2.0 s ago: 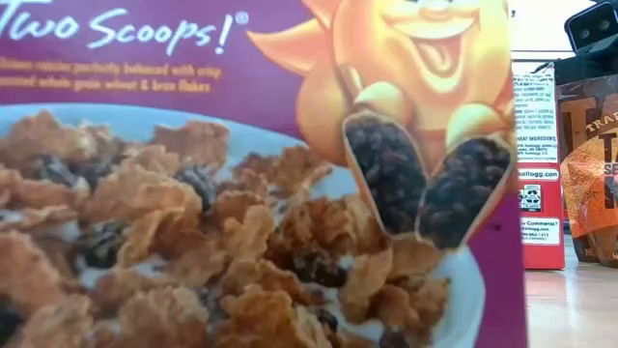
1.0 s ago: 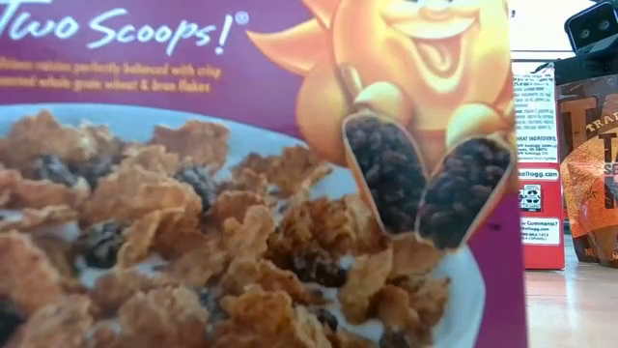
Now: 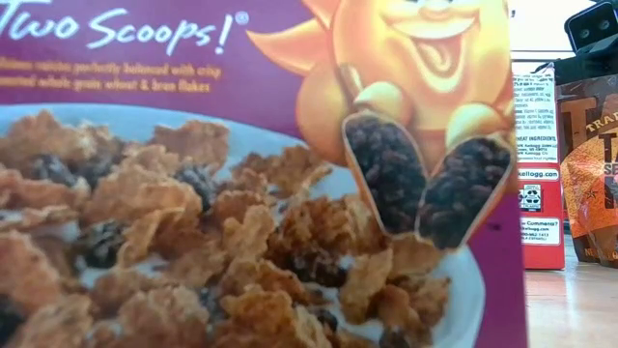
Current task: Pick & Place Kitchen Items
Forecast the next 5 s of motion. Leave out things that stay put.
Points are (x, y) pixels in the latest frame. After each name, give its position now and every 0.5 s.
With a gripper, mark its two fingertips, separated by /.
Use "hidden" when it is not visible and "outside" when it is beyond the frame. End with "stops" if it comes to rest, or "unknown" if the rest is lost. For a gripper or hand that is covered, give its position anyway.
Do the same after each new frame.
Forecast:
robot's left gripper: (168, 58)/(161, 54) (168, 58)/(161, 54) (168, 58)/(161, 54) (168, 58)/(161, 54) (168, 58)/(161, 54) (168, 58)/(161, 54) (168, 58)/(161, 54) (168, 58)/(161, 54) (168, 58)/(161, 53) (163, 52)/(152, 43) (157, 28)/(135, 7)
robot's right gripper: (542, 74)/(518, 83) (542, 74)/(518, 83) (542, 74)/(518, 83) (542, 74)/(518, 83) (542, 74)/(518, 83) (542, 74)/(518, 83) (542, 74)/(518, 83) (542, 74)/(518, 83) (542, 74)/(518, 83) (541, 74)/(517, 79) outside

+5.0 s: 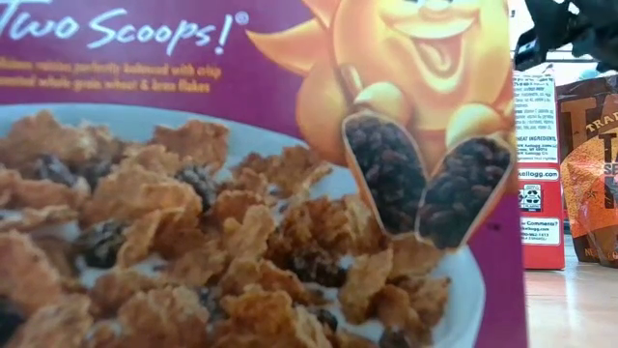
red Kellogg's cereal box: (521, 169) (521, 169) (521, 169) (521, 169) (521, 169) (521, 169) (513, 168) (499, 171) hidden hidden hidden
robot's left gripper: (157, 28)/(135, 7) outside outside outside outside (226, 6)/outside (226, 12)/outside (226, 14)/(218, 1) stops
robot's right gripper: outside outside outside outside outside (543, 19)/(467, 47) (562, 72)/(482, 87) (501, 94)/(484, 95) (453, 28)/(452, 28) (446, 46)/(446, 46) (477, 130)/(477, 130)

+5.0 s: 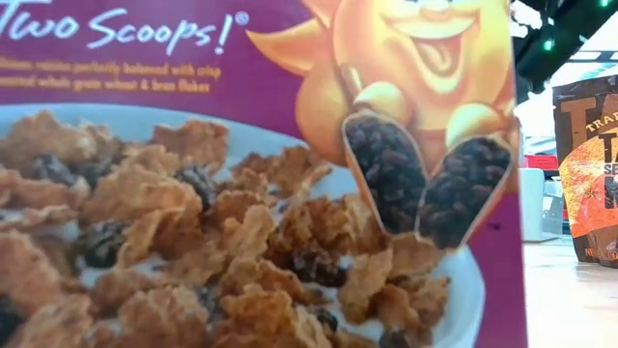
robot's right gripper: (477, 130)/(477, 130) (478, 157)/(480, 155) (442, 115)/(448, 110) (412, 48)/(408, 59) outside outside outside outside outside outside outside

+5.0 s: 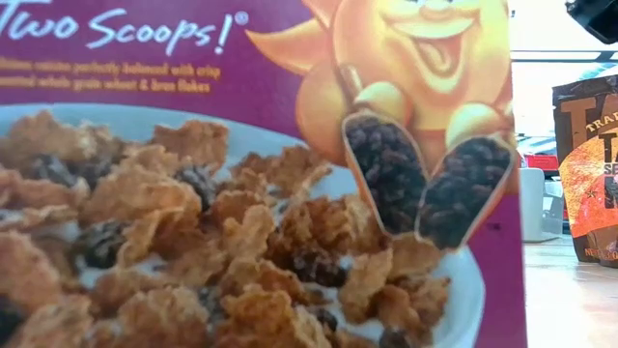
green Apple Jacks cereal box: hidden hidden hidden hidden hidden hidden (550, 99) (496, 128) (494, 161) (492, 189) hidden
robot's right gripper: outside outside outside outside outside outside (529, 49)/(529, 49) (507, 98)/(507, 98) (497, 148)/(498, 148) (487, 160)/(490, 161) (483, 160)/(484, 157)

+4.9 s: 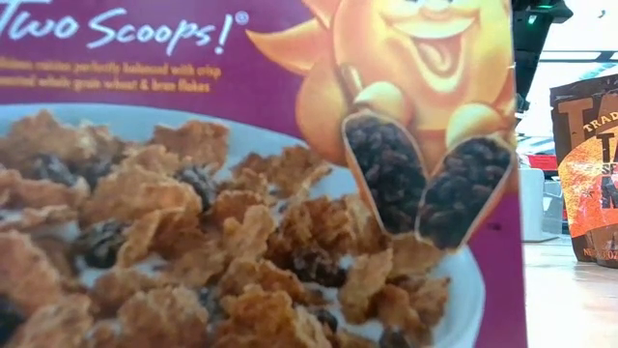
robot's right gripper: (483, 161)/(486, 159) (443, 116)/(448, 117) (400, 86)/(406, 90) (392, 78)/(395, 80) (382, 72)/(380, 78) (371, 39)/(363, 50) (367, 0)/(347, 27) outside outside outside outside

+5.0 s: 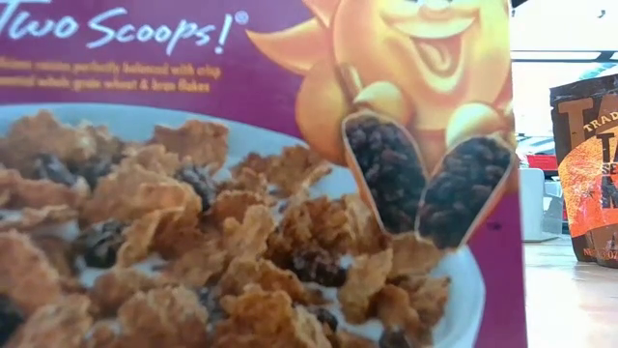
purple Raisin Bran cereal box: (246, 145) (246, 145) (246, 145) (241, 147) (233, 150) (259, 148) (359, 56) (410, 77) (444, 130) (479, 184) (476, 186)
robot's left gripper: (225, 22)/(217, 19) (223, 21)/(213, 6) stops
robot's right gripper: outside outside outside outside outside/(280, 21) outside outside outside (474, 91)/(474, 92) (474, 146)/(475, 146) (463, 153)/(465, 153)

